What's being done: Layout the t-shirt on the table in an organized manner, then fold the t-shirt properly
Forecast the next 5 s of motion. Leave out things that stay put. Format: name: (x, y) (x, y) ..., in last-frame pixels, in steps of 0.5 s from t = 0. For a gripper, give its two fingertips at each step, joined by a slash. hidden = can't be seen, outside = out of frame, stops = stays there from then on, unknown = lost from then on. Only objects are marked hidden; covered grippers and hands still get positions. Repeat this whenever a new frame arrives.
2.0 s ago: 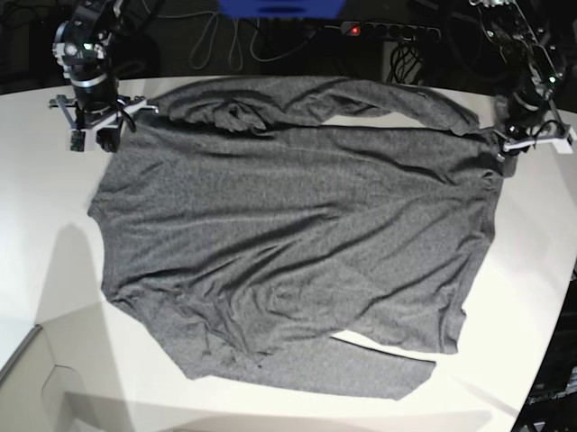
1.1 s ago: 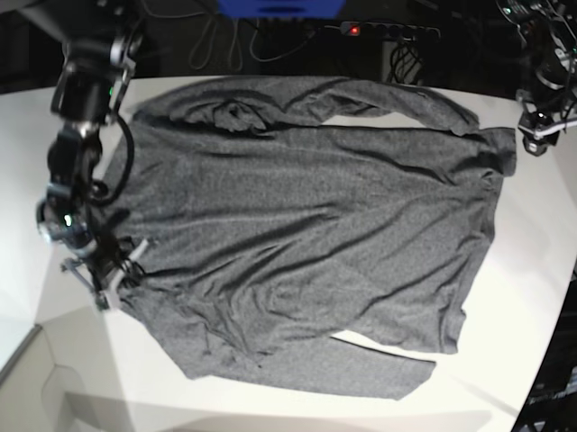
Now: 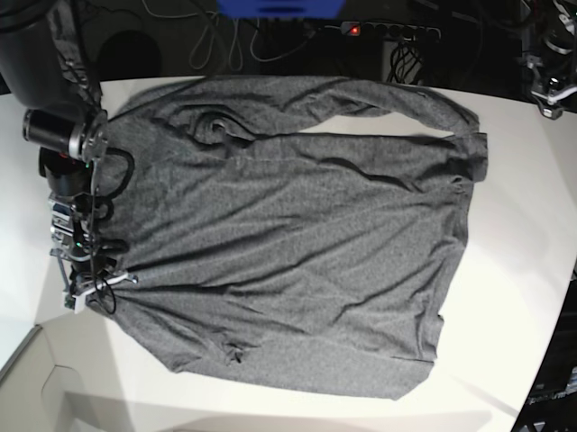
robot's left gripper: (557, 98)/(551, 118) (538, 105)/(528, 129) (487, 133)/(468, 157) (472, 127)/(459, 142) (465, 134)/(465, 135) (530, 138)/(530, 139) (532, 140)/(532, 141) (522, 139)/(522, 139) stops
robot's right gripper: (102, 291)/(100, 290) (84, 319)/(82, 318) (74, 247)/(61, 242) (75, 222)/(62, 217) (75, 222)/(62, 217) (96, 209)/(83, 205) (164, 168)/(142, 168) (195, 125)/(167, 129) (205, 108)/(177, 113) (205, 118)/(177, 122) (190, 119)/(189, 119)

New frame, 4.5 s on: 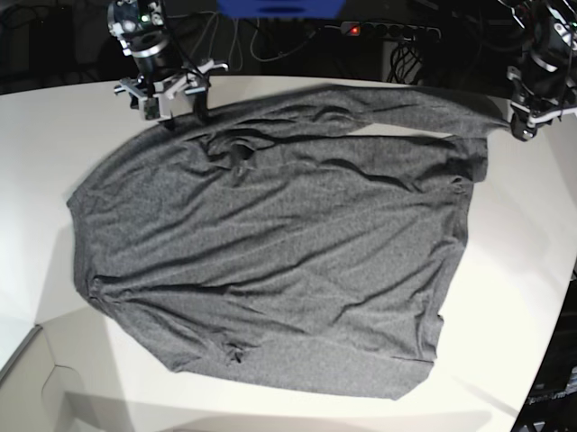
grey long-sleeved t-shirt: (283, 239) (284, 239) (281, 240) (277, 251) (278, 251) (279, 253) stops
robot's left gripper: (522, 137)/(522, 138) (522, 137)/(522, 138) (516, 142)/(516, 143) (522, 172)/(522, 172) (523, 168)/(522, 169) (519, 175)/(518, 176) (514, 177)/(514, 178) (510, 187)/(510, 188) (499, 193)/(498, 193) (484, 196)/(480, 212) (493, 156)/(485, 179)
robot's right gripper: (205, 118)/(177, 122) (190, 119)/(189, 119) (153, 130)/(151, 130) (151, 150)/(150, 150) (152, 172)/(150, 172) (152, 202)/(151, 202) (163, 219)/(162, 219) (167, 231)/(166, 231) (166, 236)/(165, 237) (167, 229)/(165, 229) (166, 229)/(165, 230)

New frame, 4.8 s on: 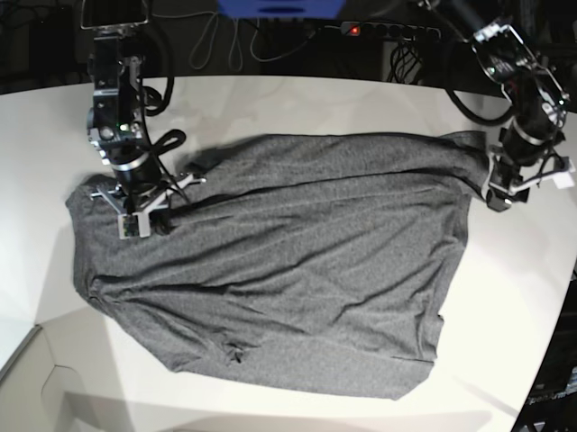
grey long-sleeved t-shirt: (280, 257) (280, 257) (280, 256) (280, 256) (280, 256) (281, 256) (282, 256) (282, 257) (282, 256) (289, 252) (291, 246)
robot's left gripper: (502, 185)/(495, 208) (488, 150)/(481, 173) (487, 137)/(480, 160) (477, 148)/(477, 150) (484, 170)/(484, 171) (489, 177)/(489, 178) (490, 182)/(489, 184) (498, 187)/(497, 189) (501, 189)/(500, 191) (525, 170)/(524, 172) (526, 169)/(525, 171)
robot's right gripper: (166, 229)/(165, 229) (166, 229)/(165, 229) (167, 224)/(166, 224) (172, 224)/(159, 225) (167, 193)/(144, 195) (198, 171)/(175, 175) (196, 165)/(195, 165) (185, 153)/(184, 153) (169, 142)/(168, 142) (180, 127)/(179, 127) (203, 111)/(202, 111)

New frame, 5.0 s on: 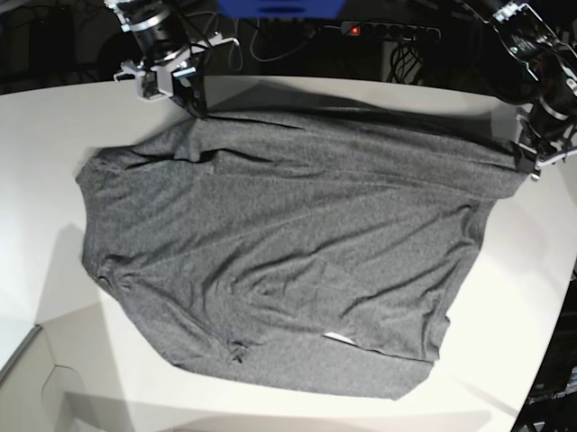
grey long-sleeved t-shirt: (291, 246) (287, 255) (282, 264) (280, 268) stops
robot's left gripper: (526, 169)/(525, 171) (524, 198)/(523, 199) (518, 214)/(518, 216) (502, 240)/(501, 241) (491, 251)/(490, 252) (491, 256)/(490, 259) (510, 260)/(501, 282) (500, 216)/(490, 237) (496, 210)/(487, 232) stops
robot's right gripper: (203, 111)/(202, 111) (200, 149)/(199, 149) (196, 190)/(195, 191) (189, 203)/(188, 203) (181, 210)/(180, 210) (182, 210)/(180, 211) (152, 215)/(125, 219) (174, 158)/(148, 164) (163, 173)/(155, 175) (150, 192)/(149, 192) (166, 172)/(143, 179)

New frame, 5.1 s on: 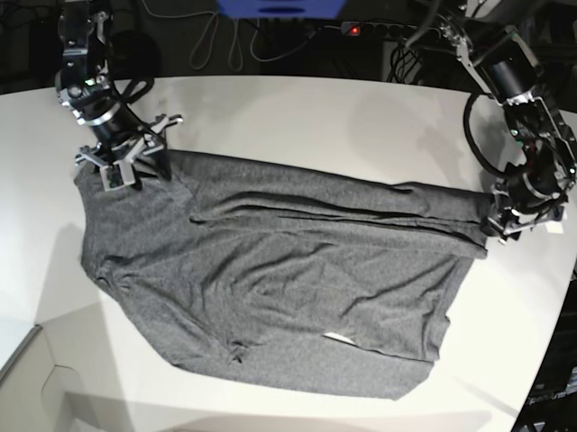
grey long-sleeved t-shirt: (279, 271) (279, 271) (279, 272) (279, 275) (279, 276) (281, 275) (281, 274) (281, 274) (283, 283) (283, 279) (284, 275)
robot's left gripper: (497, 211)/(487, 233) (496, 212)/(487, 233) (497, 212)/(487, 233) (497, 212)/(487, 234) (484, 210)/(473, 236) (497, 195)/(483, 221) (485, 199)/(472, 225) (475, 205)/(474, 207) (496, 243)/(495, 245) (499, 249)/(498, 252) (508, 254)/(507, 256)
robot's right gripper: (169, 176)/(144, 184) (179, 162)/(156, 170) (168, 184)/(167, 184) (157, 211)/(156, 212) (168, 210)/(167, 210) (167, 209)/(166, 210) (167, 209)/(166, 210) (165, 210)/(163, 211) (155, 220)/(154, 221) (181, 193)/(164, 206) (153, 169)/(128, 184)

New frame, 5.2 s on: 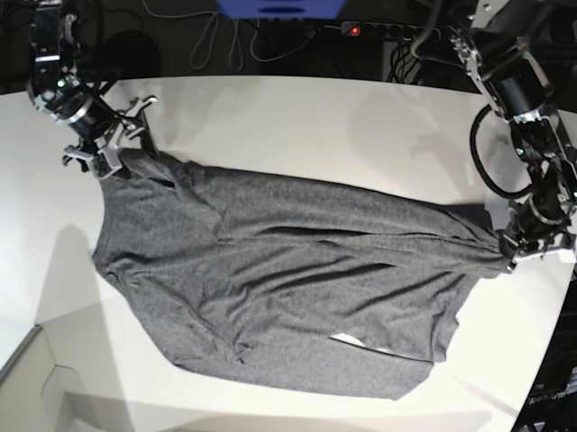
robot's right gripper: (158, 157)/(133, 172) (161, 156)/(138, 168) (131, 167)/(130, 167) (131, 203)/(130, 203) (114, 206)/(113, 206) (145, 164)/(121, 179) (160, 168)/(139, 181) (150, 168)/(144, 171) (140, 188)/(139, 188) (125, 213)/(124, 214) (127, 210)/(124, 211)

